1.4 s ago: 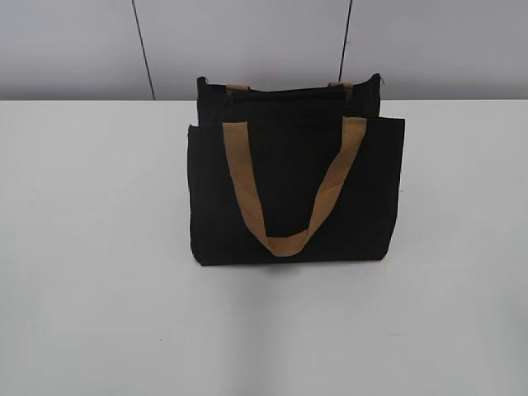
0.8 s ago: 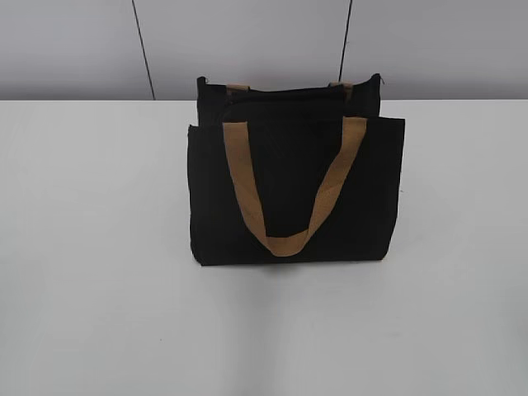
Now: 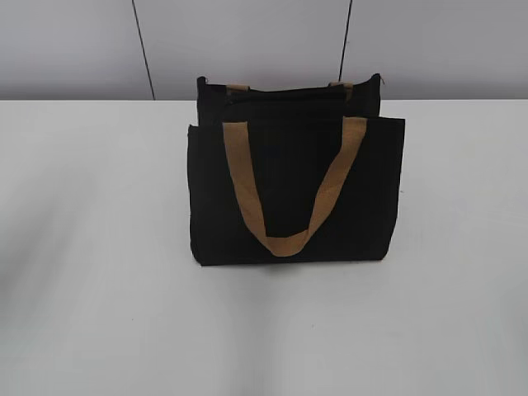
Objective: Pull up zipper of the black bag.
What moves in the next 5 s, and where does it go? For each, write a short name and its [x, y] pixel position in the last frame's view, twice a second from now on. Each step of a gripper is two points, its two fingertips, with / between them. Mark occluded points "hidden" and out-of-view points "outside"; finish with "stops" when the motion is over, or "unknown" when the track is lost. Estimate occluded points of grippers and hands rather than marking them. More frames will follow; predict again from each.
robot's left gripper: outside [37, 54]/[58, 57] [49, 76]/[70, 80] [109, 135]/[126, 142] [135, 157]/[151, 167] [167, 170]/[186, 185] [182, 174]/[200, 190] [193, 178]/[209, 193] [200, 171]/[216, 185] [204, 175]/[213, 183] [203, 166]/[204, 166]

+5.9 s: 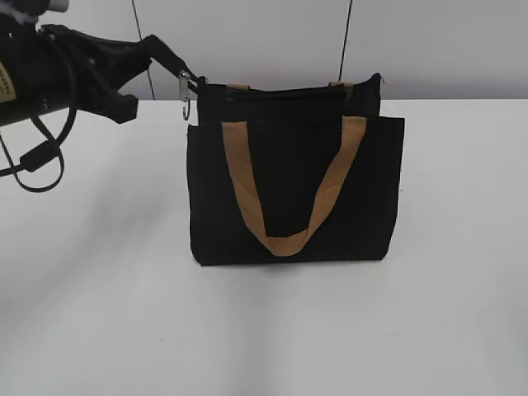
robot's left gripper: [144, 56]/[144, 56] [149, 50]/[150, 51] [162, 53]/[163, 53] [164, 46]/[165, 46] [165, 44]/[165, 44] [166, 39]/[167, 39] [166, 39]/[167, 39] [166, 39]/[167, 39] [166, 39]/[167, 39] [165, 43]/[165, 44] [143, 91]/[144, 91]
robot's right gripper: outside outside [488, 235]/[514, 203] [305, 148]/[324, 122] [205, 133]/[223, 110] [199, 137]/[215, 120] [196, 121]/[214, 106] [196, 115]/[208, 106] [192, 103]/[204, 96] [203, 114]/[203, 114] [205, 97]/[205, 97]

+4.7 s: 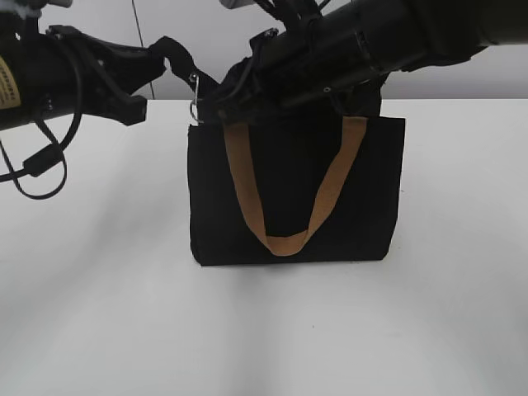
robot's left gripper: [157, 63]/[158, 64] [134, 105]/[135, 105] [129, 113]/[130, 114] [126, 118]/[126, 118] [125, 120]/[125, 121] [123, 122]/[124, 122] [123, 123]/[123, 123] [123, 123]/[123, 123] [121, 121]/[121, 121] [103, 127]/[133, 133] [14, 166]/[51, 167]
robot's right gripper: [204, 111]/[204, 111] [209, 101]/[209, 101] [219, 91]/[219, 91] [255, 89]/[255, 89] [290, 97]/[290, 97] [338, 97]/[338, 97] [375, 94]/[375, 94] [382, 93]/[382, 93] [383, 95]/[385, 95] [367, 99]/[387, 95] [392, 128]/[416, 118]

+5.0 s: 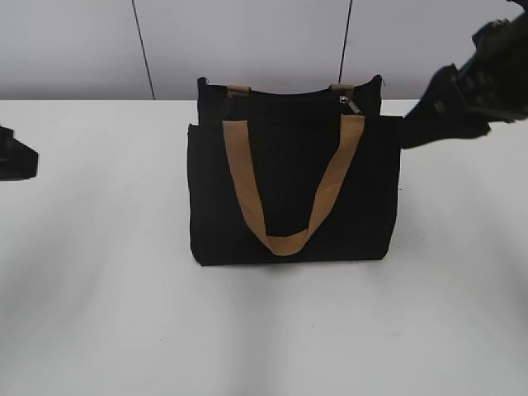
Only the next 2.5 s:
robot's left gripper: [4, 166]/[42, 167] outside outside stops
robot's right gripper: [397, 137]/[422, 126] [506, 219]/outside outside outside stops

